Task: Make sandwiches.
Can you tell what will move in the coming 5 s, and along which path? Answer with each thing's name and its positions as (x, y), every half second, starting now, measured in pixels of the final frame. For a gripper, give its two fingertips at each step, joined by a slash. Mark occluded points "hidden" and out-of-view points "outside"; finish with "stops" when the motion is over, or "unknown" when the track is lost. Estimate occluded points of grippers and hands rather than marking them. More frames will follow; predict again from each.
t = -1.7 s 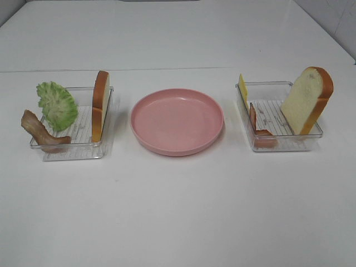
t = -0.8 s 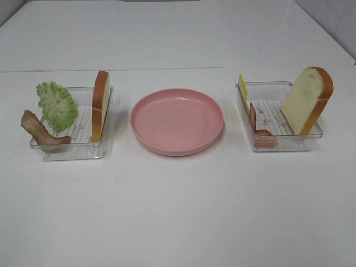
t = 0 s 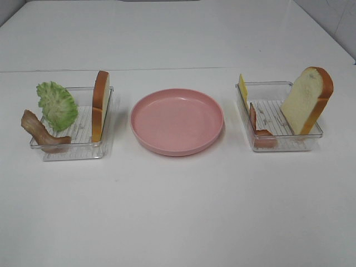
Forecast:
bread slice: (100, 107) (100, 107) (100, 107) (100, 107) (100, 107) (100, 107) (100, 107) (99, 108) (96, 109) (94, 94) (125, 72)
left gripper: outside outside outside outside outside (47, 73)/(89, 76) (67, 90)/(105, 94) (83, 98)/(109, 102) (87, 95)/(102, 98) (83, 77)/(99, 82) (111, 58)/(126, 59)

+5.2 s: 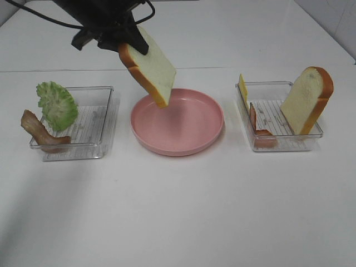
bread slice: (148, 67) (172, 93) (182, 104) (183, 110) (180, 113) (177, 117) (175, 120) stops
left gripper: (132, 56)/(146, 54) (156, 86)/(169, 81) (166, 96)/(178, 91) (165, 103)/(184, 94) (158, 109)/(184, 100) (148, 97)/(176, 99) (131, 62)/(162, 67) (92, 44)/(126, 46) (30, 50)/(66, 49) (14, 71)/(49, 68) (29, 97)/(59, 95)

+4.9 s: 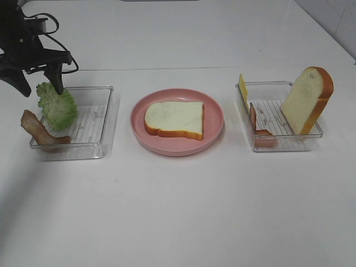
green lettuce leaf: (57, 106) (58, 106) (58, 107) (64, 86) (126, 53) (181, 58) (194, 89) (188, 107) (178, 113) (174, 115) (173, 116)
left gripper: (27, 96)/(60, 94) (38, 101)/(54, 100) (47, 98)/(53, 99) (59, 77)/(65, 78) (118, 44)/(123, 44) (172, 50)/(177, 49) (187, 80)/(192, 80) (180, 98)/(185, 99) (166, 102)/(178, 103) (151, 94)/(176, 95) (116, 72)/(149, 73)

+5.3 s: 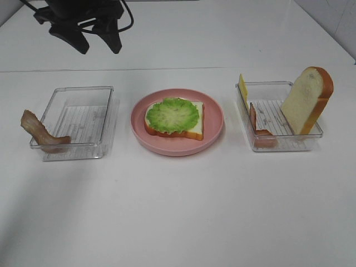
bacon strip: (43, 133) (43, 133) (43, 133) (43, 133) (43, 133) (43, 133) (47, 126) (55, 112) (62, 98) (104, 64) (164, 75)
left gripper: (84, 53)/(117, 53) (49, 74)/(82, 76) (17, 100)/(50, 105) (5, 116)/(35, 121) (16, 119)/(39, 123) (27, 123)/(44, 124) (37, 116)/(50, 117) (47, 101)/(57, 102) (57, 85)/(64, 86) (98, 51)/(104, 49) (159, 62)/(164, 59)

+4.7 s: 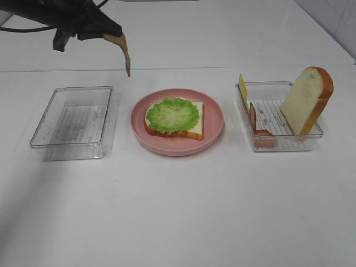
bacon strip: (122, 50) (185, 87) (187, 94) (184, 100) (180, 108) (178, 112) stops
left gripper: (116, 37)/(121, 34) (181, 75)/(186, 71) (179, 84)/(184, 80) (172, 91)/(178, 88) (161, 104)/(173, 98) (146, 90)/(164, 82) (83, 58)/(110, 59) (15, 16)/(47, 23) outside outside outside

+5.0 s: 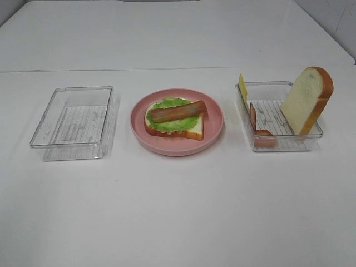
bacon strip: (260, 129) (260, 129) (260, 129) (260, 129) (260, 129) (260, 129) (260, 129) (260, 129) (260, 129) (260, 129) (261, 121)
right gripper: outside outside outside (327, 50)/(355, 61) (304, 48)/(337, 60) (242, 80)/(275, 86) (232, 99)/(263, 101) (235, 112)/(260, 112) (240, 117)/(256, 117) (245, 120)/(253, 120) (249, 111)/(254, 111)

